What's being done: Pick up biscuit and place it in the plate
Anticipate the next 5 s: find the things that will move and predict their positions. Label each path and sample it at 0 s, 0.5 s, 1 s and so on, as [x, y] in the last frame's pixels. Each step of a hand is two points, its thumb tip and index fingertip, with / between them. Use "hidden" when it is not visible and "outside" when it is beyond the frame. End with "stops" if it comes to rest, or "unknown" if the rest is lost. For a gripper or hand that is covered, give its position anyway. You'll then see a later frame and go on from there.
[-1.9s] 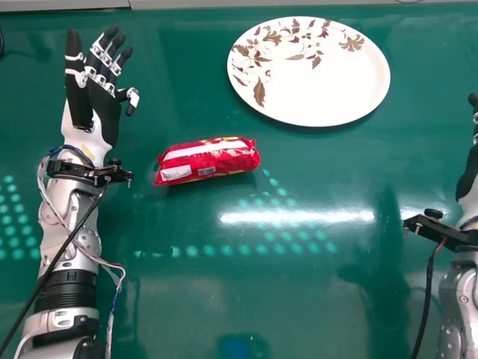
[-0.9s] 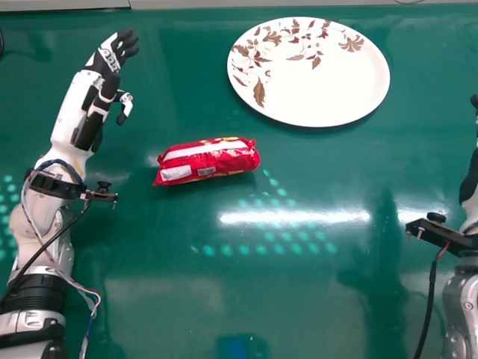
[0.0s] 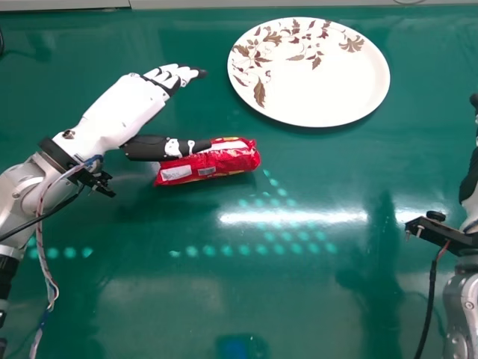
red biscuit packet: [208, 161] [208, 161] [208, 161] [208, 159] [207, 157] [205, 159] [204, 165] [205, 165] [202, 166] [195, 164] [214, 124]
left robot hand: [210, 144]/[205, 73] [220, 165]/[220, 99] [219, 175]/[221, 113] [220, 178]/[219, 121] [226, 173]/[214, 130] [229, 173]/[213, 140] [228, 179]/[218, 147] [229, 180]/[221, 147] [228, 179]/[220, 144] [222, 170]/[210, 138] [239, 127]/[223, 92]

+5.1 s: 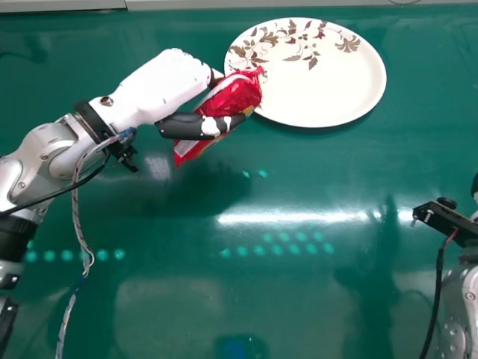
red biscuit packet: [219, 114] [261, 86] [282, 64] [303, 41] [294, 53] [289, 44] [299, 33] [312, 45] [330, 64] stops
left robot hand: [244, 117]/[227, 82] [289, 82]/[264, 52] [309, 57]/[284, 29] [329, 33]/[304, 7] [319, 46]/[295, 23] [311, 38]/[289, 14] [323, 26]/[299, 3] [320, 26]/[303, 1] [316, 27]/[307, 0] [316, 29]/[308, 0] outside
right robot hand: outside outside outside [464, 88]/[477, 82] [465, 92]/[477, 86] [465, 97]/[477, 89] [464, 101]/[477, 92] [465, 104]/[477, 95] [466, 103]/[477, 95] [467, 109]/[477, 99] [468, 115]/[477, 105]

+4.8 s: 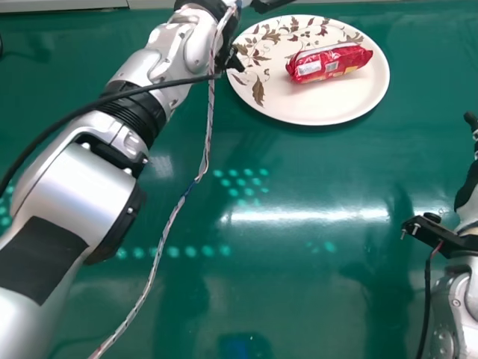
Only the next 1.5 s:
robot's left hand: outside outside outside [164, 22]

